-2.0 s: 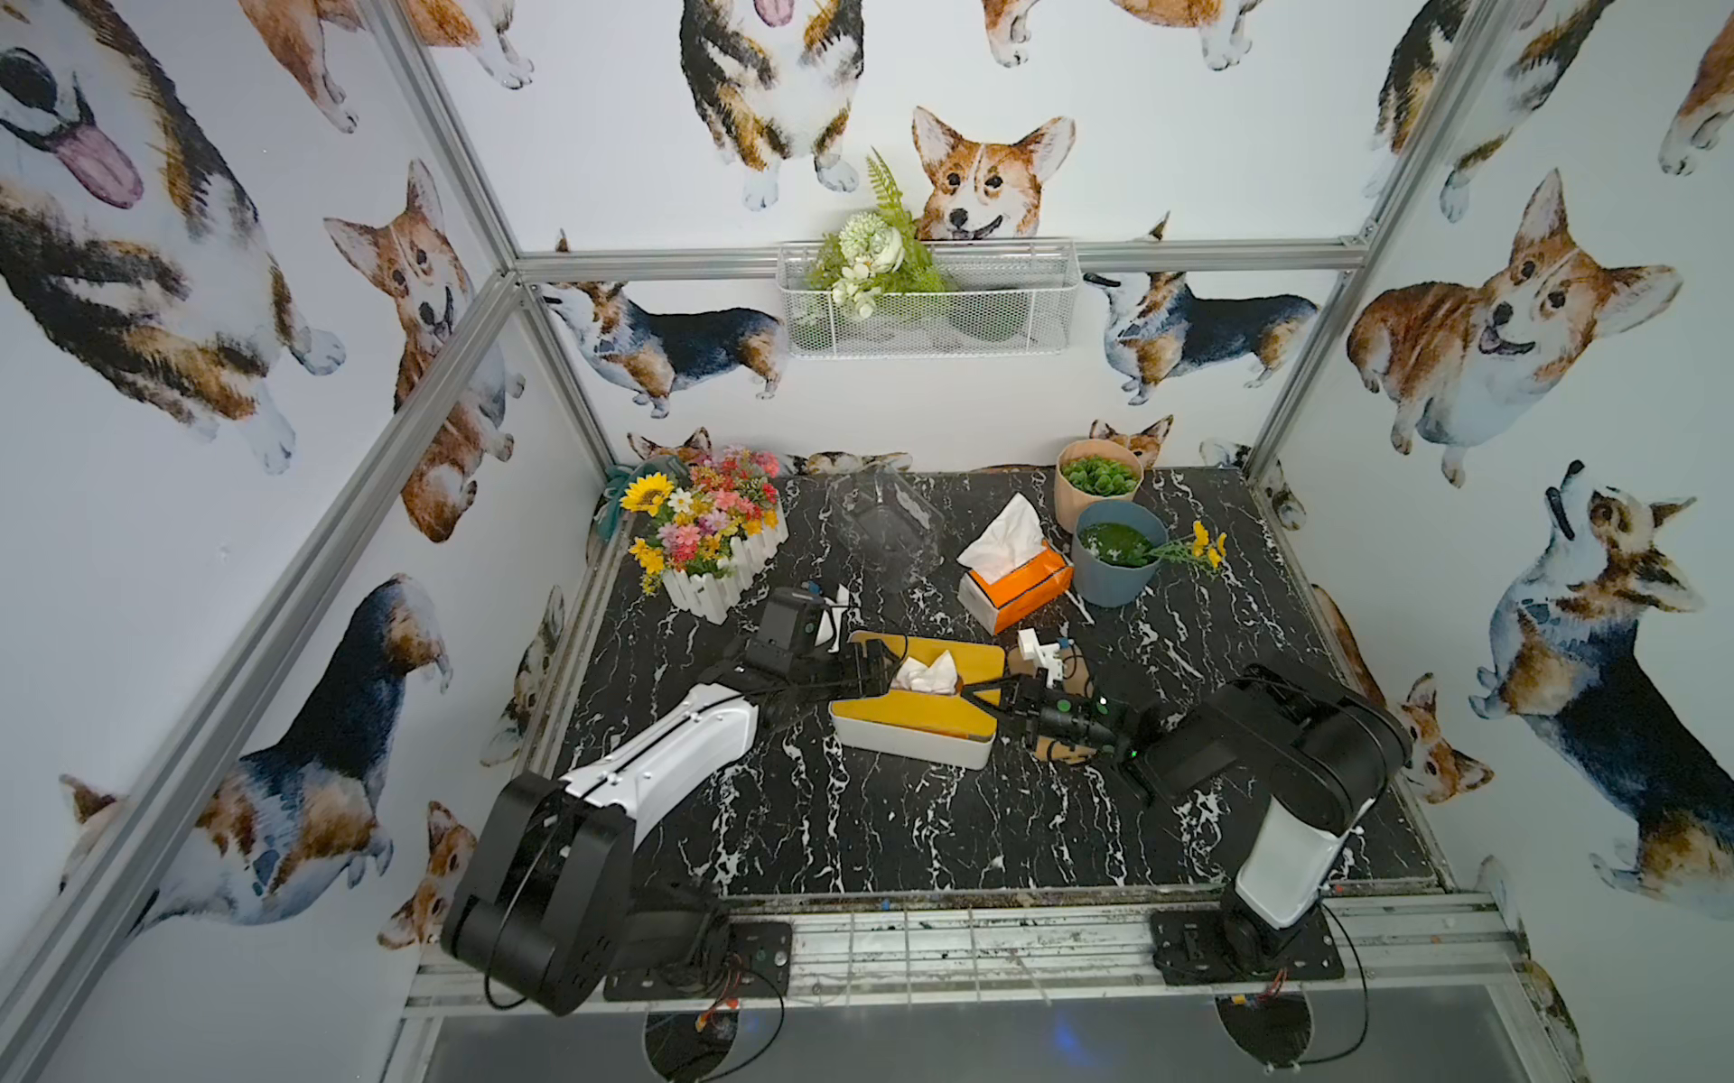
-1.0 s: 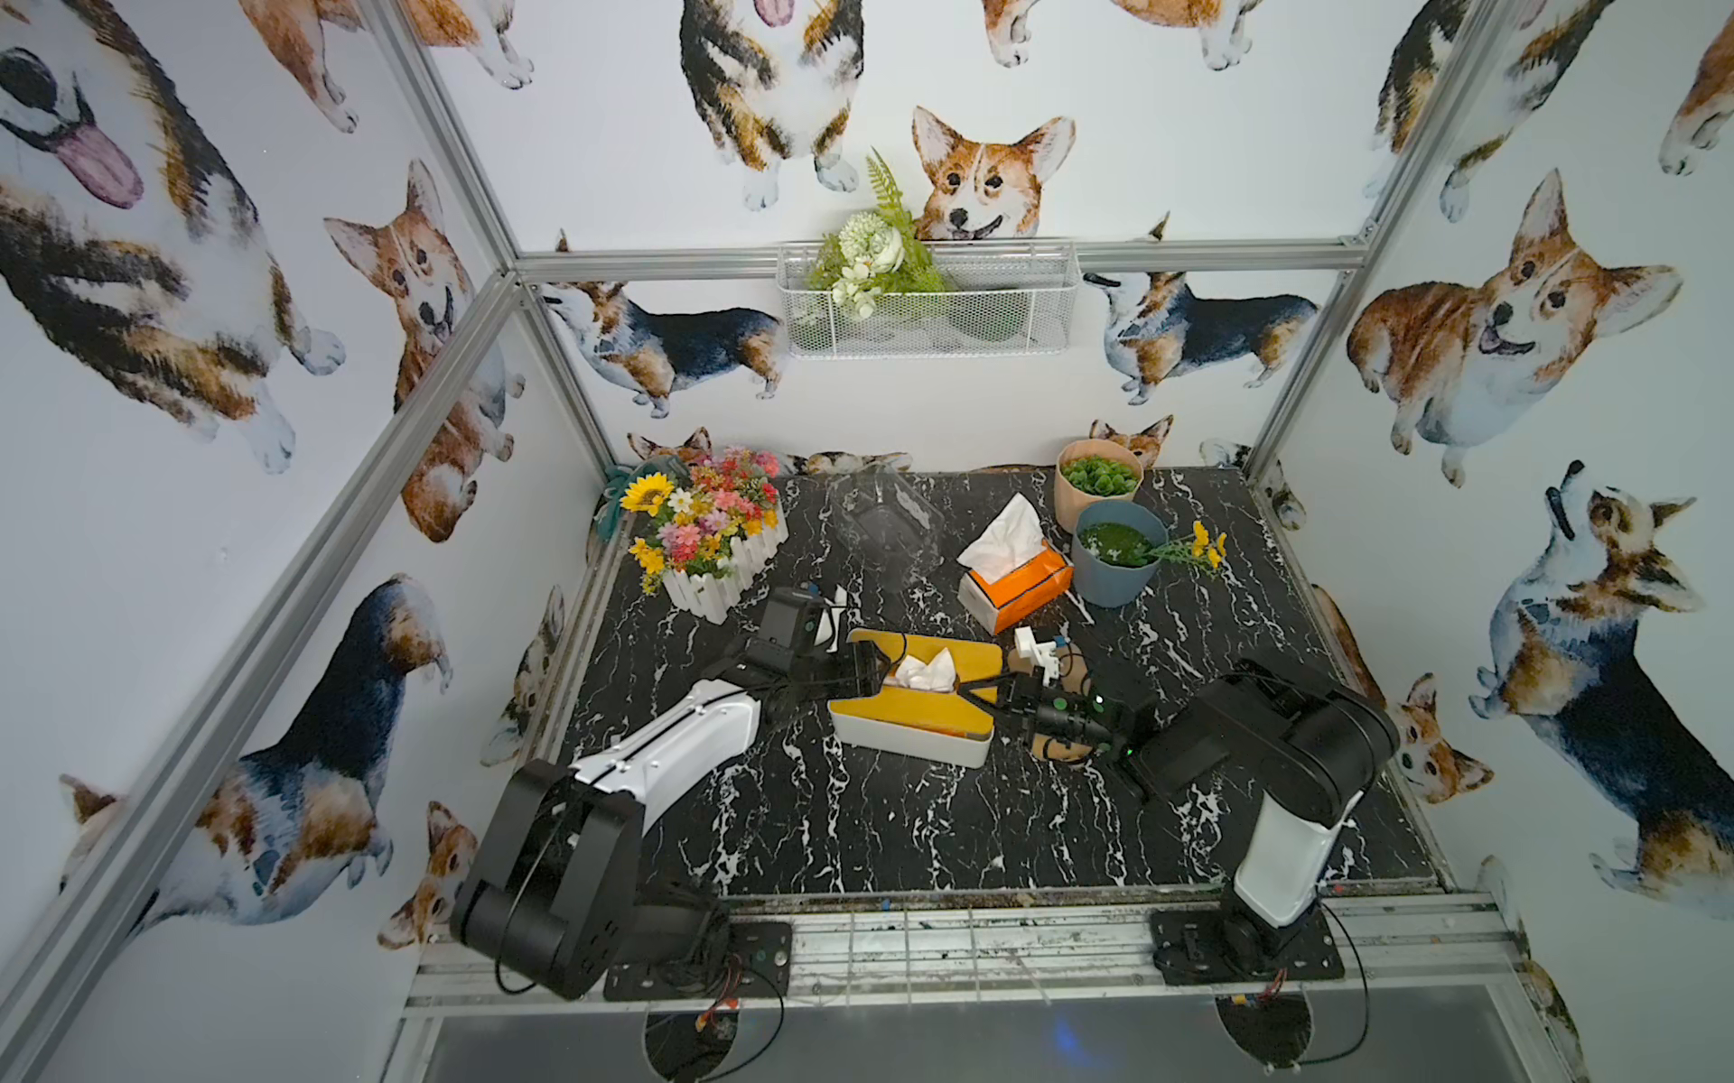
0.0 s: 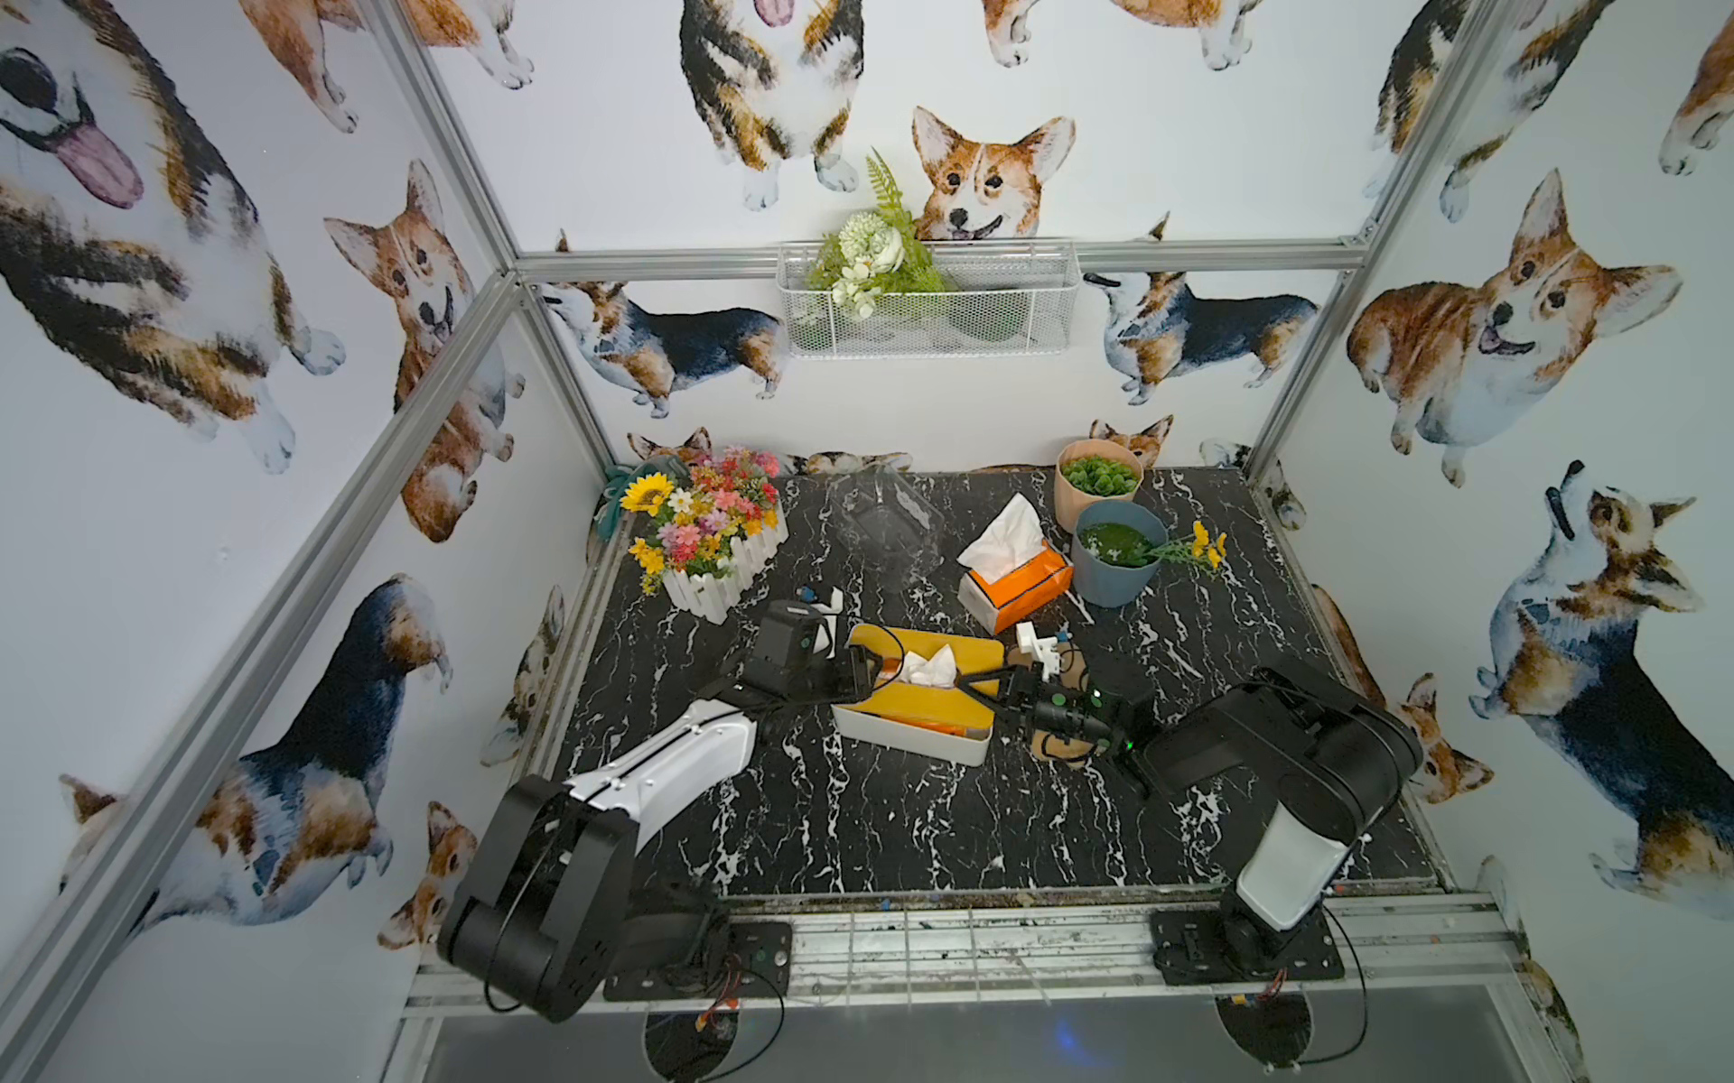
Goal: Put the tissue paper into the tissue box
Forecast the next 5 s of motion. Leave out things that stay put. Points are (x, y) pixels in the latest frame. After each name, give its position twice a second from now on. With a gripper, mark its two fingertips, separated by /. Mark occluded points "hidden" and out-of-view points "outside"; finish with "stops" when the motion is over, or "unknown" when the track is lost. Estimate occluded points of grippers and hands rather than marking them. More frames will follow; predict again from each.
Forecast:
left gripper: (881, 658)/(872, 690) (882, 658)/(874, 690) (883, 659)/(875, 692) (881, 663)/(872, 696) (890, 648)/(881, 682) (898, 638)/(892, 675) (904, 643)/(896, 672) (914, 649)/(905, 669) (920, 650)/(912, 666) (918, 653)/(910, 666) (904, 649)/(896, 669)
right gripper: (954, 677)/(954, 685) (979, 668)/(982, 677) (1000, 662)/(1005, 673) (992, 680)/(997, 690) (994, 662)/(999, 672) (960, 630)/(972, 647) (929, 647)/(941, 661) (928, 668)/(939, 677) (934, 667)/(945, 677) (943, 663)/(951, 674) (954, 663)/(963, 671)

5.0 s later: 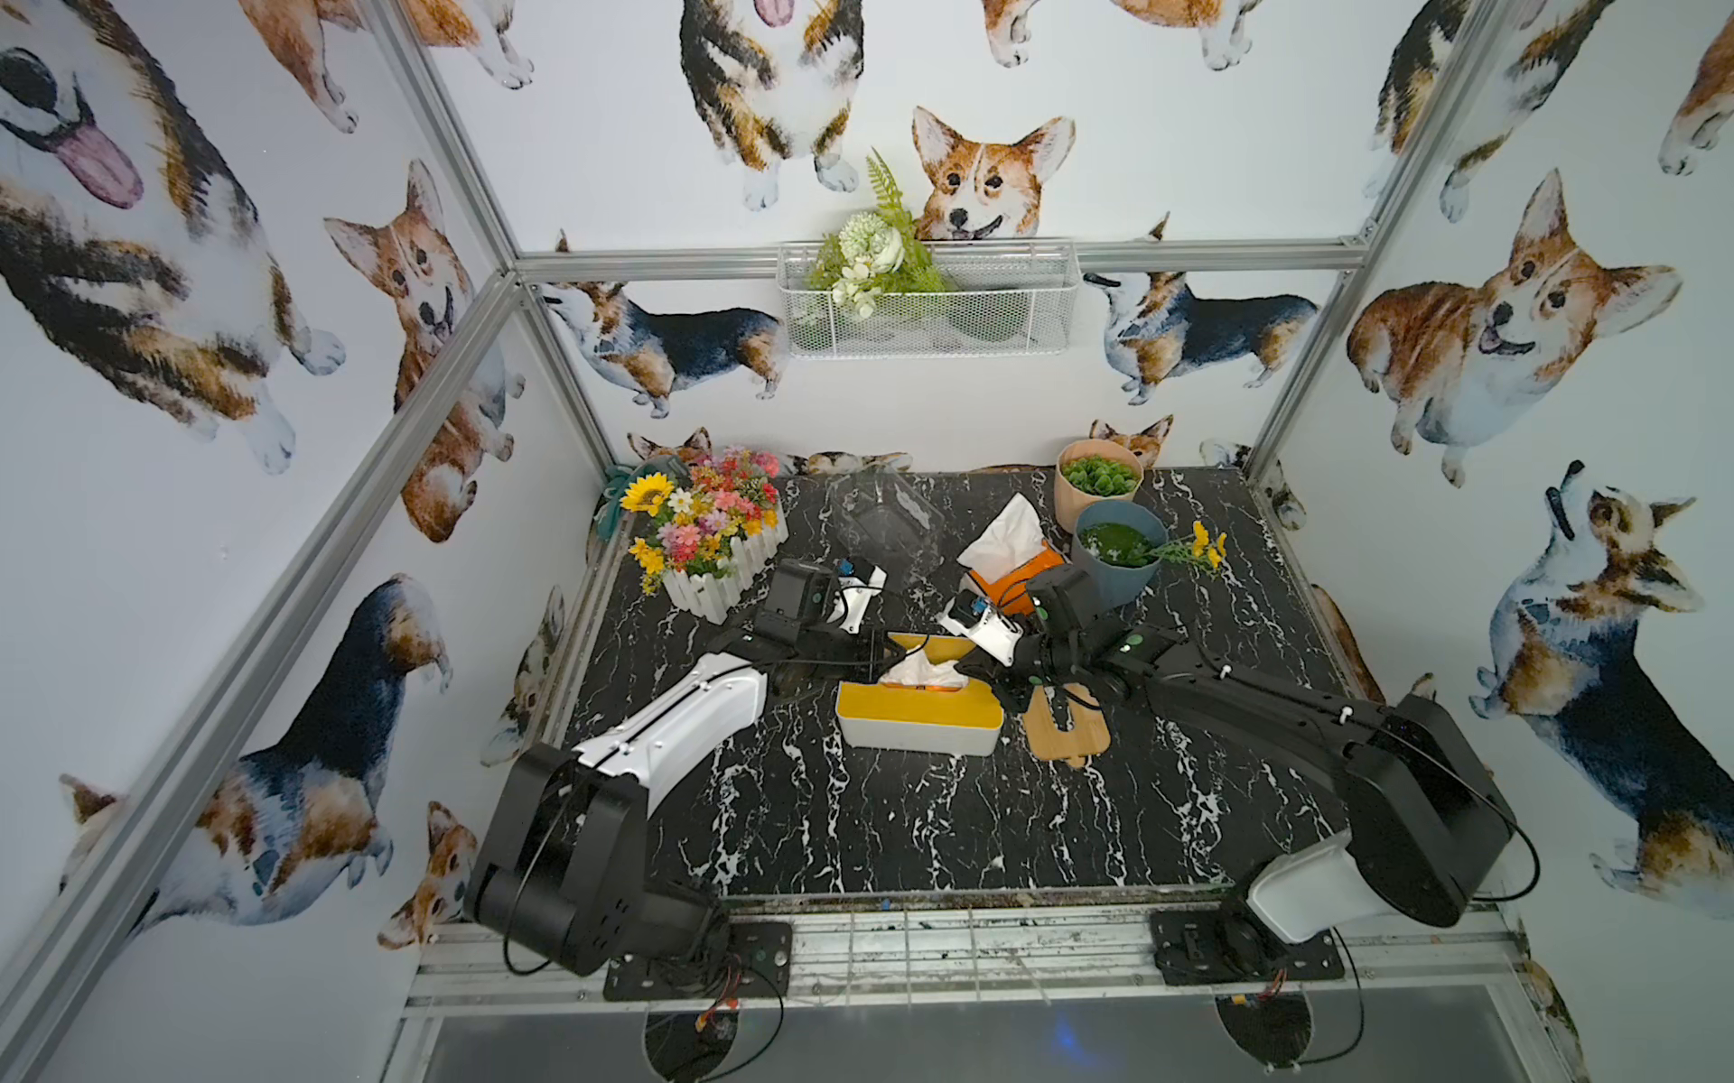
white tissue box with yellow lid: (921, 693) (921, 693) (921, 693) (891, 688) (811, 662) (752, 642) (727, 632) stops
left gripper: (905, 650)/(897, 669) (897, 637)/(887, 671) (872, 641)/(861, 689) (857, 632)/(846, 680) (839, 620)/(828, 669) (828, 617)/(819, 668) (811, 625)/(810, 672) (799, 629)/(805, 674) stops
right gripper: (954, 663)/(962, 671) (964, 653)/(975, 669) (985, 705)/(1006, 739) (931, 699)/(960, 742) (838, 684)/(864, 723) (798, 650)/(812, 689) (806, 608)/(811, 646) (841, 559)/(851, 591) (856, 535)/(872, 565) (857, 541)/(870, 567) (869, 544)/(879, 565)

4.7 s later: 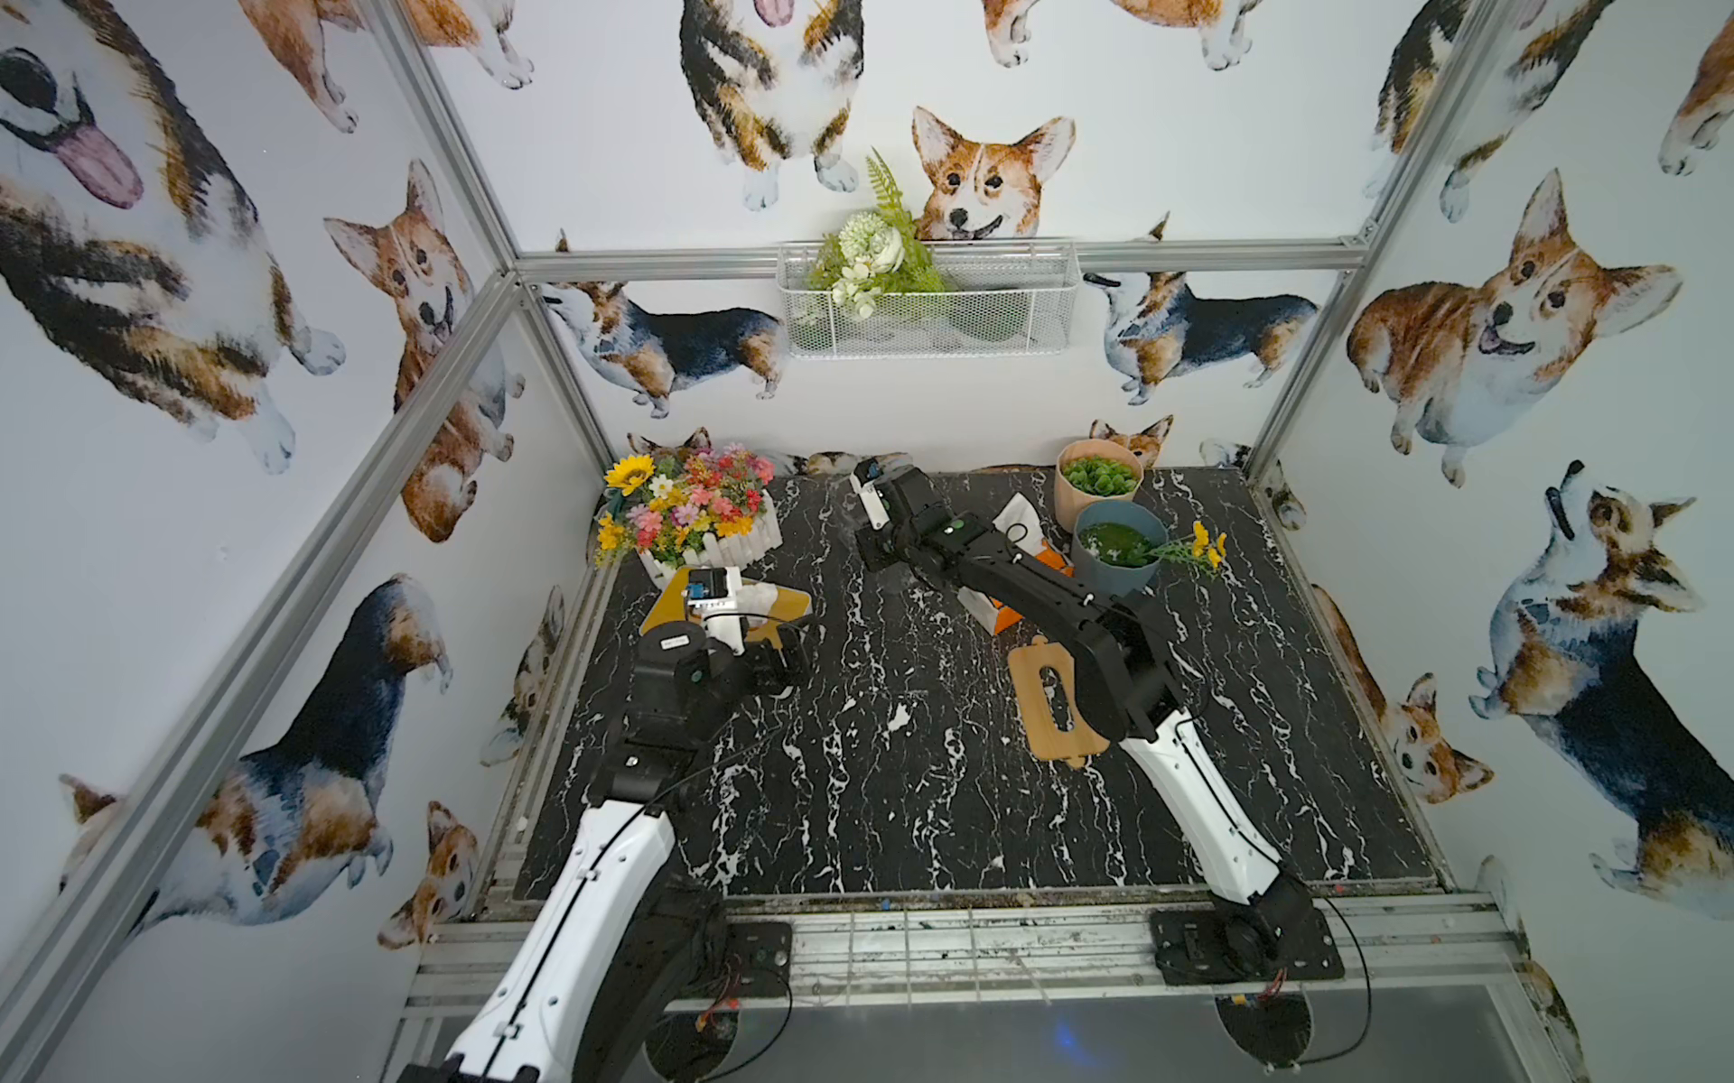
clear plastic box: (881, 525) (878, 531) (905, 590) (911, 661) (887, 693) stops
right gripper: (859, 544)/(870, 569) (875, 544)/(886, 563) (948, 642)/(962, 663) (962, 711)/(976, 730) (943, 740)/(956, 752) (924, 732)/(943, 745) (902, 693)/(937, 712) (929, 629)/(967, 668) (948, 576)/(980, 618) stops

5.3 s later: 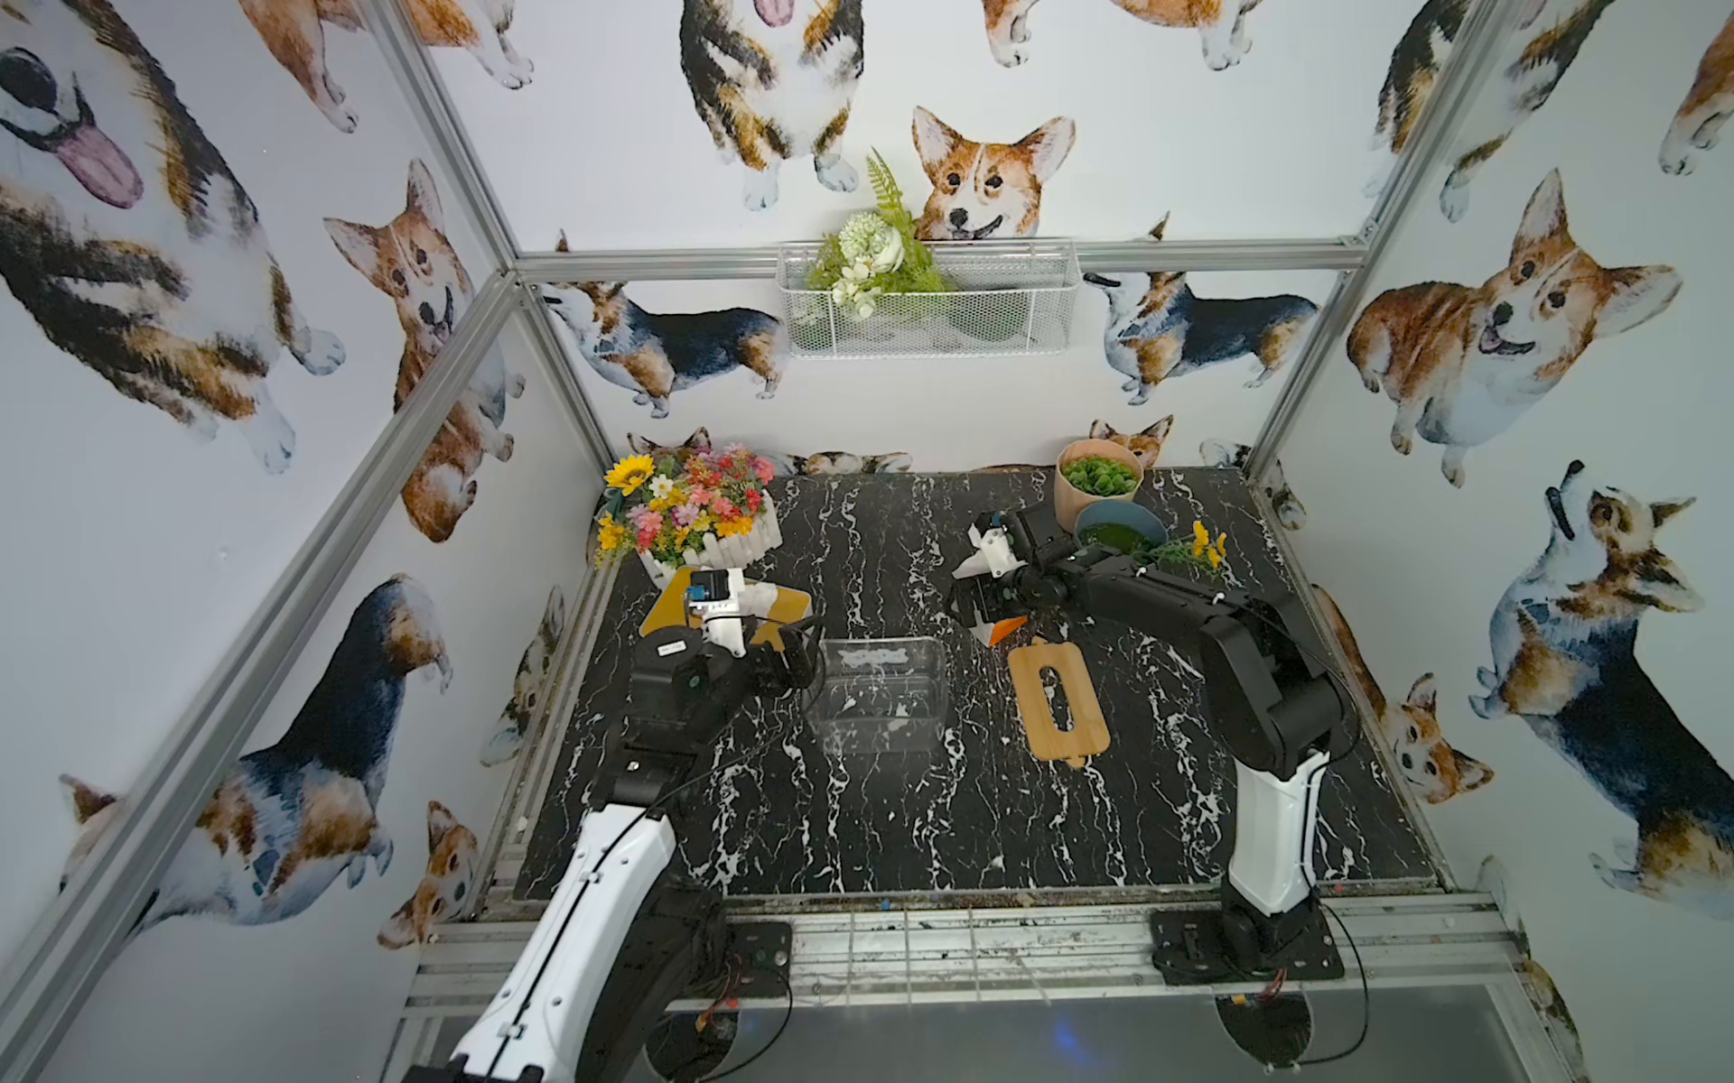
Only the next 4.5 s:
orange tissue pack: (1002, 596) (981, 615) (981, 616) (983, 623) (987, 636) (989, 643) (989, 646) stops
slotted wooden lid: (1059, 701) (1059, 701) (1059, 701) (1062, 710) (1068, 731) stops
right gripper: (951, 596)/(970, 625) (935, 555)/(954, 588) (952, 569)/(967, 599) (968, 585)/(984, 613) (985, 604)/(1007, 628) (1000, 622)/(1026, 638) (1013, 628)/(1040, 642) (1030, 619)/(1055, 639) (1030, 619)/(1056, 644) (1013, 634)/(1043, 655)

